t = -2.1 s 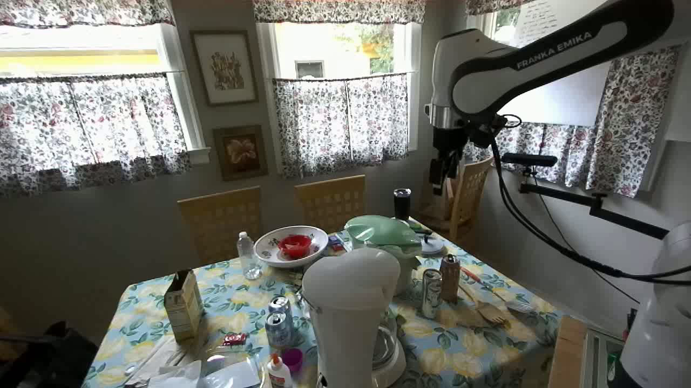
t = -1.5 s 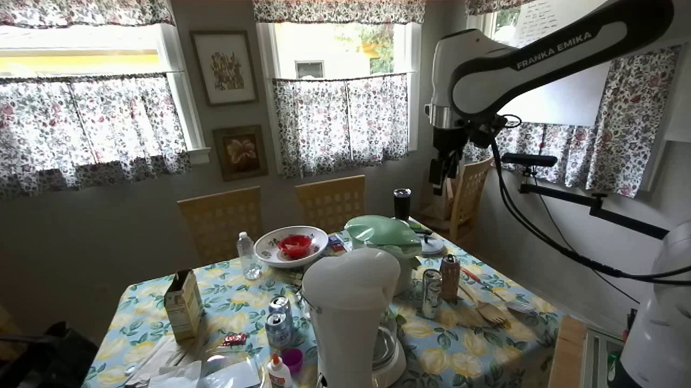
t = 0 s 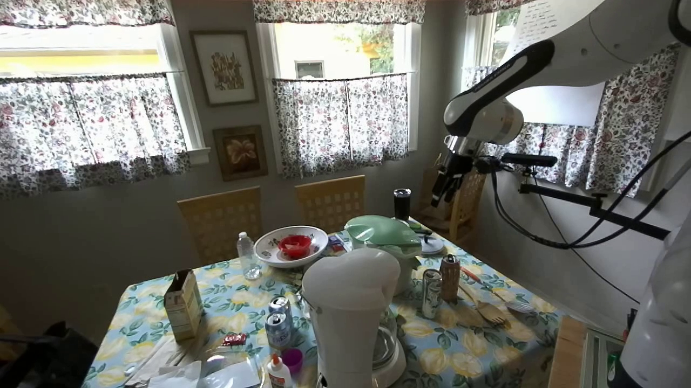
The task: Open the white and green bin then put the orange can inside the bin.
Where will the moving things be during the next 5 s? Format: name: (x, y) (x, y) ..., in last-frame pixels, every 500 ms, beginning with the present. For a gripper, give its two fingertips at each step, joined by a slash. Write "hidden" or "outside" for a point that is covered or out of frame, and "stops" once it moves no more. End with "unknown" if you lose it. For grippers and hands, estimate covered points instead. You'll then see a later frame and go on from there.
gripper: (448, 202)/(435, 206) (449, 208)/(436, 212) (447, 212)/(435, 214) (447, 212)/(434, 215) (442, 219)/(431, 221) (435, 227)/(424, 228) (424, 232)/(414, 233) (418, 236)/(407, 233) (411, 235)/(400, 230) stops

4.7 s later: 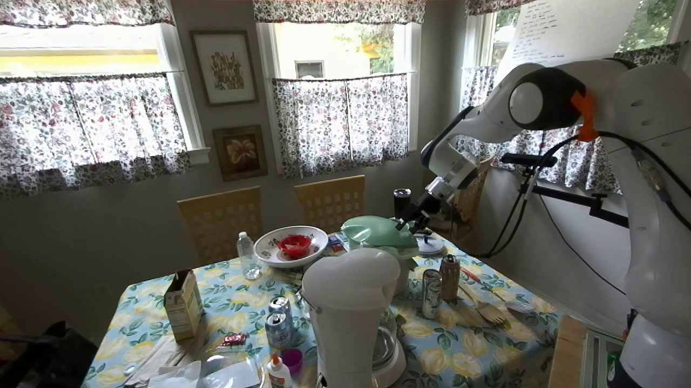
green bin lid: (379, 233) (378, 233) (378, 233) (377, 233) (376, 233) (375, 231) (373, 225) (371, 219) (366, 215) (359, 215) (352, 214)
gripper: (410, 237)/(399, 230) (407, 232)/(396, 225) (412, 236)/(401, 230) (414, 241)/(402, 234) (407, 239)/(396, 231) (405, 236)/(394, 228) (401, 224)/(391, 216) (393, 212)/(384, 205) (383, 205)/(375, 201) (371, 202)/(364, 200) (363, 201)/(355, 200)

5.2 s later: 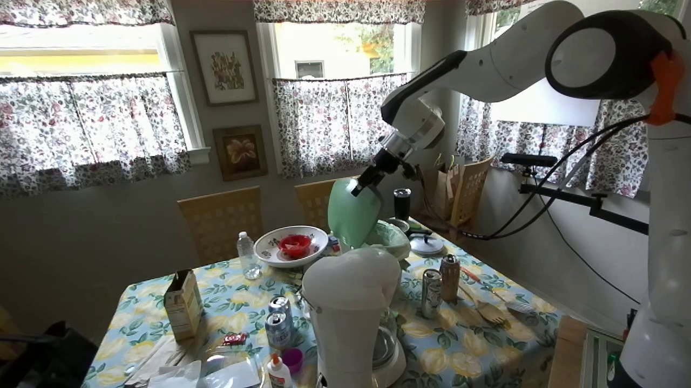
gripper: (363, 197)/(355, 196) (362, 188)/(354, 187) (358, 187)/(351, 186) (356, 183)/(349, 182) (366, 175)/(358, 175) (392, 167)/(382, 171) (430, 180)/(419, 187) (462, 206)/(450, 211) (472, 222)/(460, 228) (463, 239)/(454, 246) (457, 248)/(451, 258)

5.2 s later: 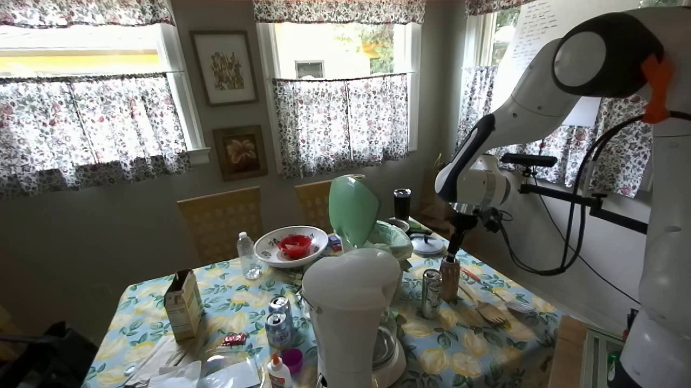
orange can: (449, 278) (448, 278) (446, 277) (437, 251) (424, 224) hidden hidden hidden hidden hidden hidden
gripper: (456, 250)/(451, 261) (456, 256)/(453, 265) (453, 256)/(451, 264) (445, 234)/(443, 243) (434, 204)/(432, 213) (415, 185)/(414, 194) (402, 190)/(400, 199) (401, 196)/(397, 208) (420, 201)/(413, 214) (445, 205)/(434, 217) (454, 201)/(441, 211)

